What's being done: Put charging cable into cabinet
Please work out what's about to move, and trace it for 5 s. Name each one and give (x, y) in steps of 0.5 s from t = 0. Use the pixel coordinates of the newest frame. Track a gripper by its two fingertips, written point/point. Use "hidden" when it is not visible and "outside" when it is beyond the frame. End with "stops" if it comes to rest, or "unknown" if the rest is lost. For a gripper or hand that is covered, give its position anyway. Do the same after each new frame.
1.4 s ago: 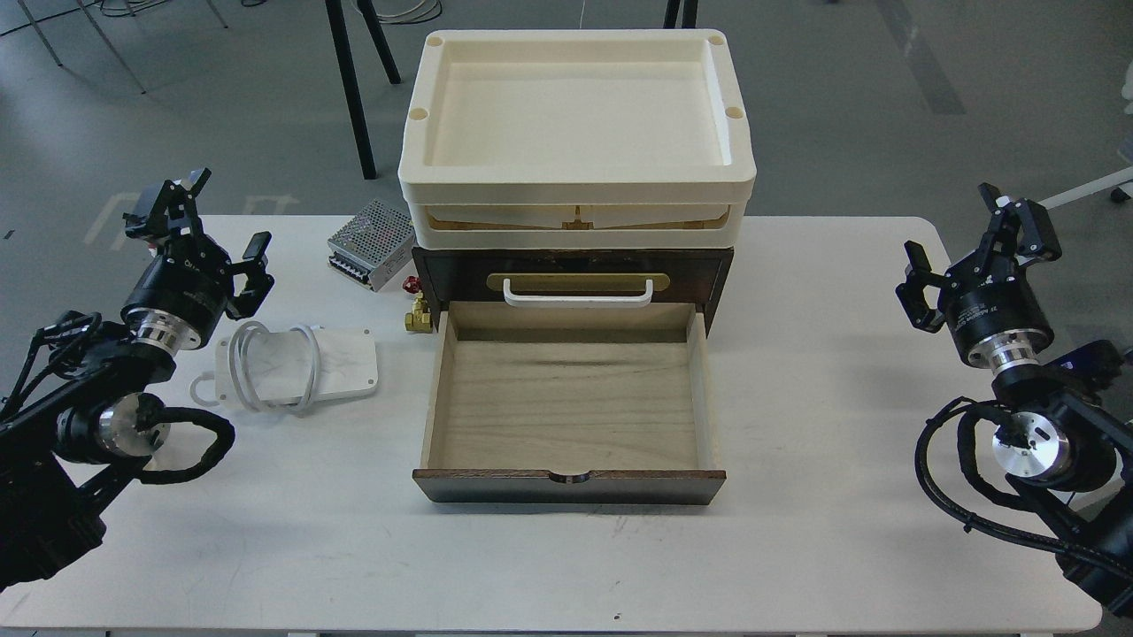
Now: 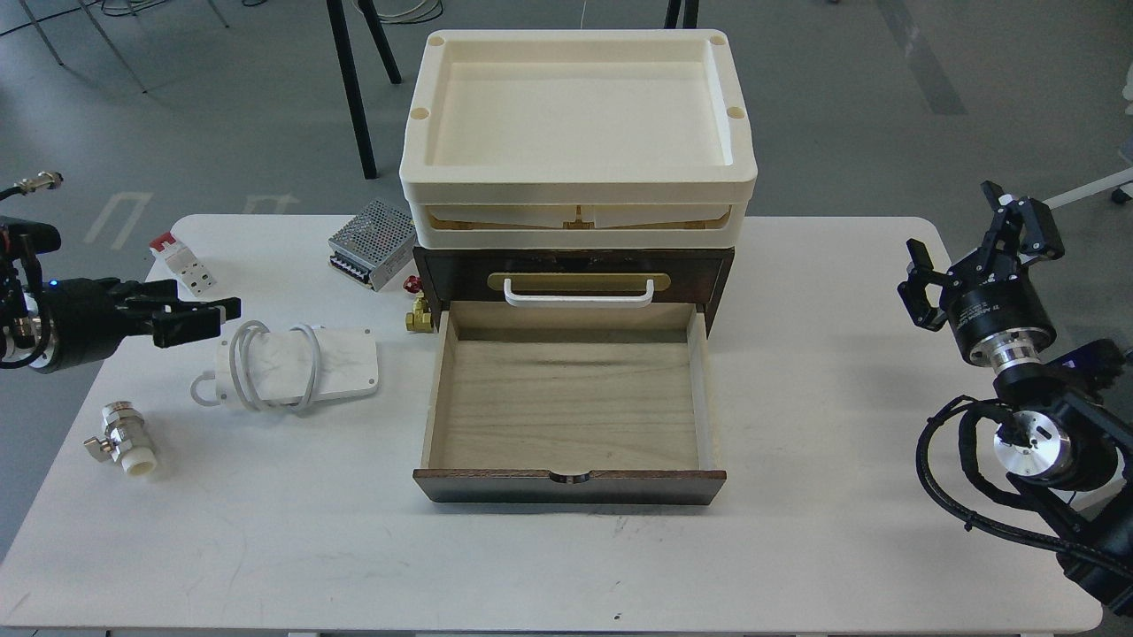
white charger with coiled cable: (296, 366) (296, 366) (299, 368) (295, 358) (239, 293) (115, 143) hidden hidden (656, 326) (617, 374) (590, 387)
robot's left gripper: (231, 292)/(170, 278) (258, 347)/(198, 329) (257, 352)/(214, 347) (239, 347)/(238, 347) (153, 255)/(152, 255) outside outside (526, 93)/(525, 93) (582, 262)/(582, 262) (549, 331)/(548, 331) (532, 350)/(519, 353)

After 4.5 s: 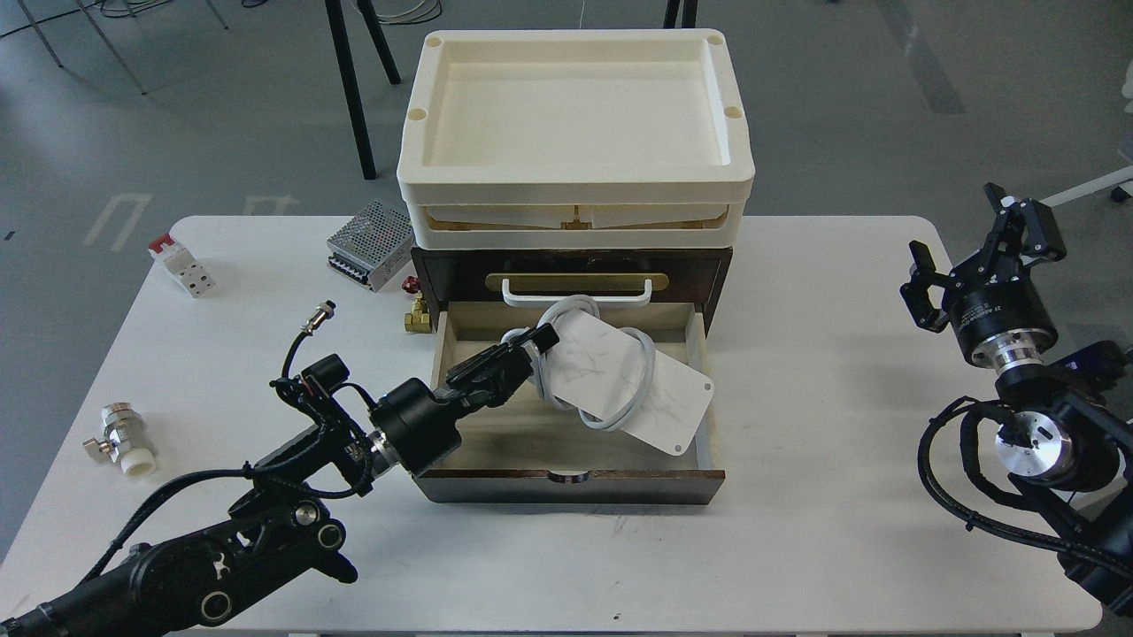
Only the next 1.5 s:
white charger with coiled cable: (616, 375) (588, 387) (575, 405) (575, 405)
robot's left gripper: (548, 333)/(547, 333) (531, 351)/(517, 353) (533, 350)/(504, 354) (413, 239)/(393, 257)

